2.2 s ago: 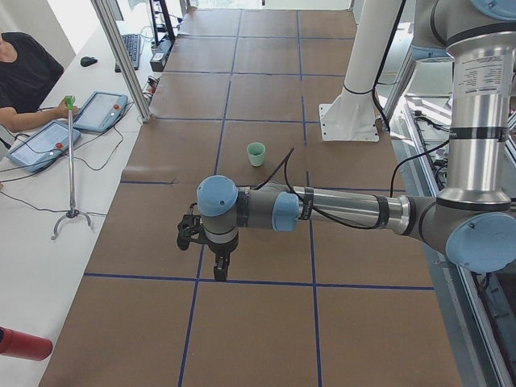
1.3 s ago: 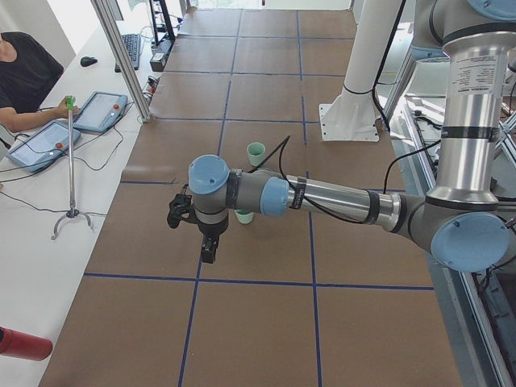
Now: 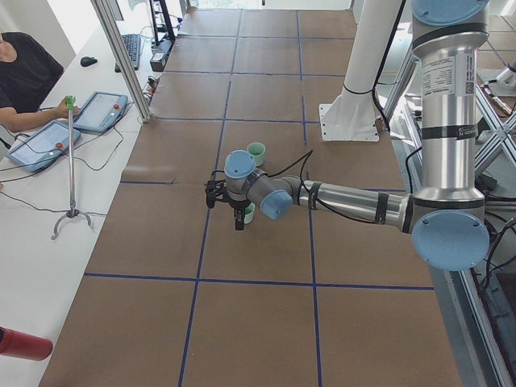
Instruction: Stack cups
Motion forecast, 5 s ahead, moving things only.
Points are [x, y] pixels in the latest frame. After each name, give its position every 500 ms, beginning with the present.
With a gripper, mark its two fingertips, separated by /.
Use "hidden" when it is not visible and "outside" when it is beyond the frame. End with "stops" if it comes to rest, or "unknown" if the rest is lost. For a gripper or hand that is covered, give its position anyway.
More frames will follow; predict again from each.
light green cup: [244, 212] [244, 212] [244, 212] [244, 209] [244, 207] [245, 177] [247, 147] [249, 132] [250, 132] [251, 135] [253, 139]
robot's left gripper: [239, 226]/[240, 204] [241, 229]/[242, 207] [243, 228]/[244, 207] [243, 226]/[244, 213] [244, 212]/[244, 211] [242, 185]/[242, 184] [245, 153]/[245, 153] [254, 131]/[254, 131] [253, 135]/[253, 135] [254, 142]/[253, 142] [255, 147]/[255, 146]

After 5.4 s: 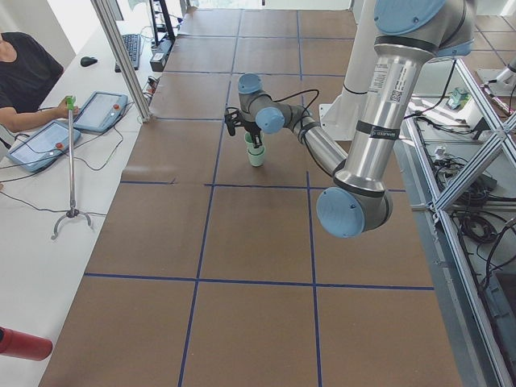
robot's left gripper: [257, 148]/[256, 148] [257, 150]/[254, 141] [250, 150]/[248, 132] [225, 174]/[229, 155] [207, 235]/[218, 212] [213, 288]/[223, 260] [226, 291]/[234, 262] [232, 293]/[238, 263] stops

